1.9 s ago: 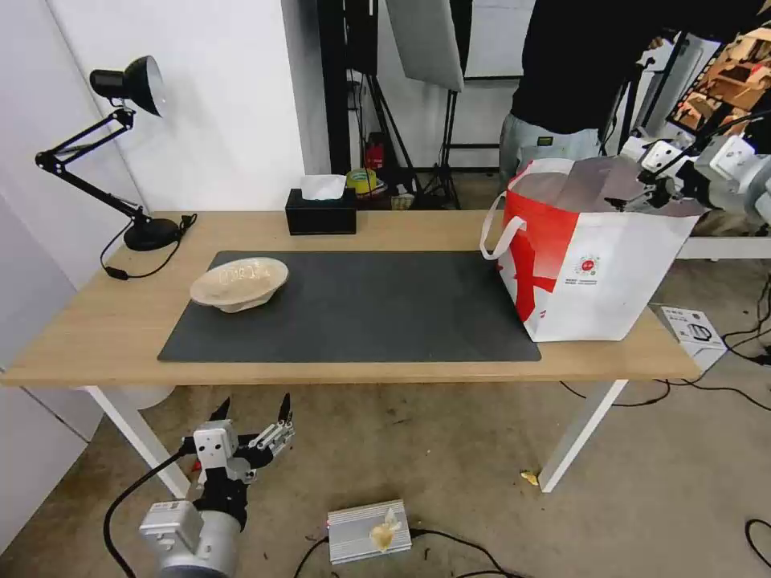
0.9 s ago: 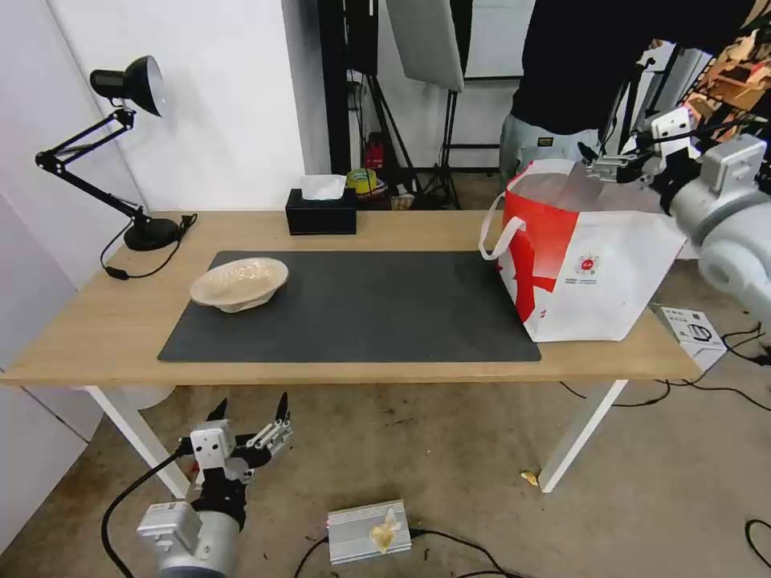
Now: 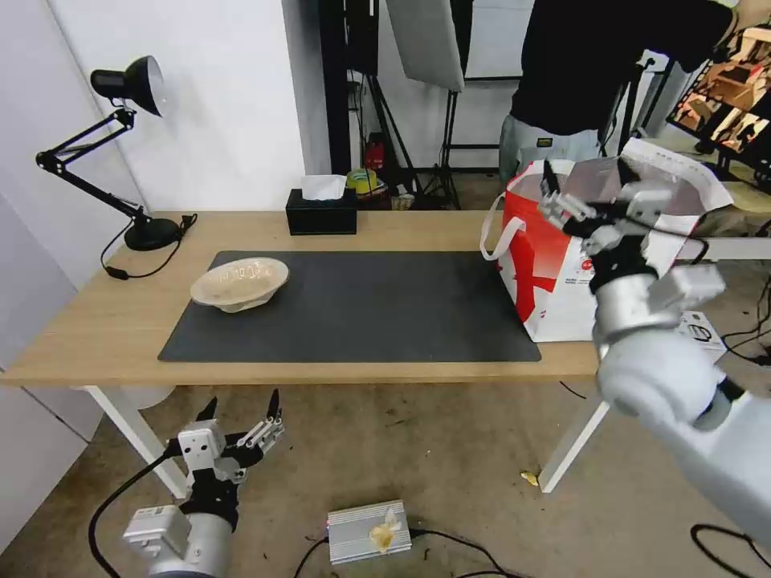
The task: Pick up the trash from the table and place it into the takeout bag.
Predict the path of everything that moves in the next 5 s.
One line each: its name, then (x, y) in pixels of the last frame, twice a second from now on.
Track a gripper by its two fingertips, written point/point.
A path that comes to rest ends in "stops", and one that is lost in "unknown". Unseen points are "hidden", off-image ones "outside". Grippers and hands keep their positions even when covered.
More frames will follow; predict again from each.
robot's left gripper: (214, 403)/(278, 393) (209, 405)/(273, 393) (209, 405)/(273, 393) (209, 407)/(273, 394) (209, 406)/(273, 394) (211, 404)/(274, 392) (181, 384)/(243, 363) (192, 347)/(233, 314) (207, 330)/(229, 286) (196, 320)/(221, 276) (188, 322)/(215, 279)
robot's right gripper: (622, 159)/(548, 160) (590, 244)/(518, 246) (575, 325)/(505, 325) (575, 364)/(505, 362) (572, 384)/(503, 382) stops

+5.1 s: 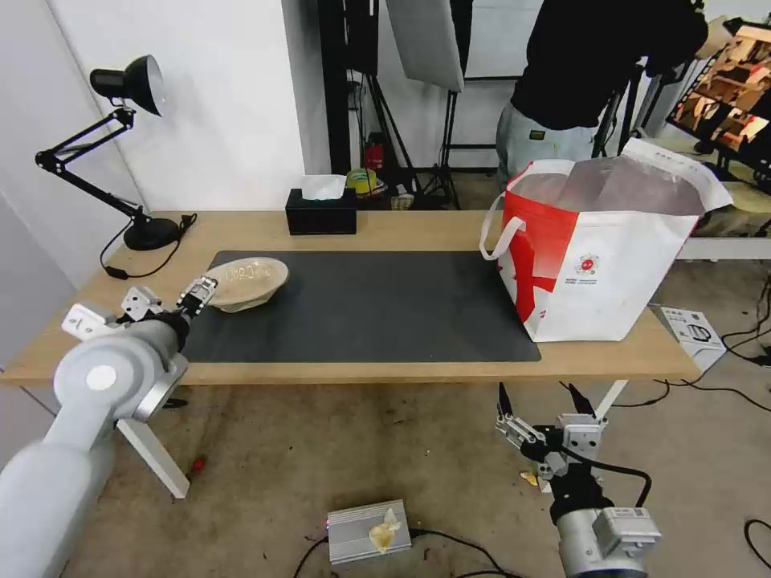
beige disposable bowl: (240, 284) (240, 284) (240, 284) (240, 284) (240, 284) (246, 281) (261, 272) (255, 272) (288, 179) (389, 76) (479, 30)
robot's left gripper: (188, 322)/(216, 279) (201, 312)/(229, 270) (221, 313)/(250, 274) (223, 312)/(250, 273) (223, 310)/(249, 272) (229, 299)/(246, 273) (239, 289)/(242, 284) (232, 283)/(233, 283) (261, 188)/(261, 187) (351, 96)/(351, 95) (445, 43)/(445, 42)

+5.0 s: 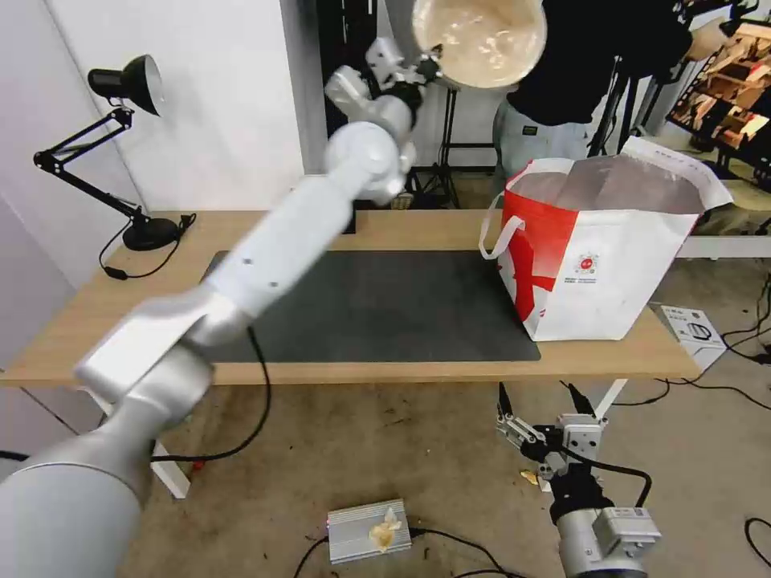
beige disposable bowl: (479, 30) (523, 63) (542, 112) (553, 151) (561, 179) (563, 182) hidden hidden hidden hidden hidden
robot's left gripper: (445, 43)/(445, 42) (489, 76)/(489, 76) (510, 116)/(510, 116) (528, 152)/(528, 152) (532, 168)/(533, 168) (530, 160)/(544, 164) (507, 139)/(545, 148) (452, 115)/(502, 123) (364, 157)/(415, 168) (273, 198)/(329, 212) (244, 241)/(309, 252)

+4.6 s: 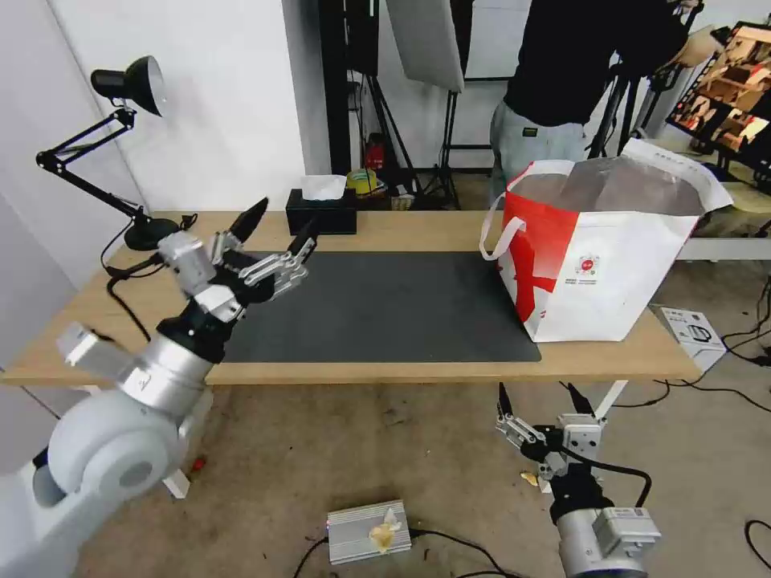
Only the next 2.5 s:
robot's left gripper: (263, 205)/(320, 220) (233, 254)/(300, 264) (194, 349)/(266, 344) (169, 396)/(244, 382) (177, 403)/(251, 389) unknown

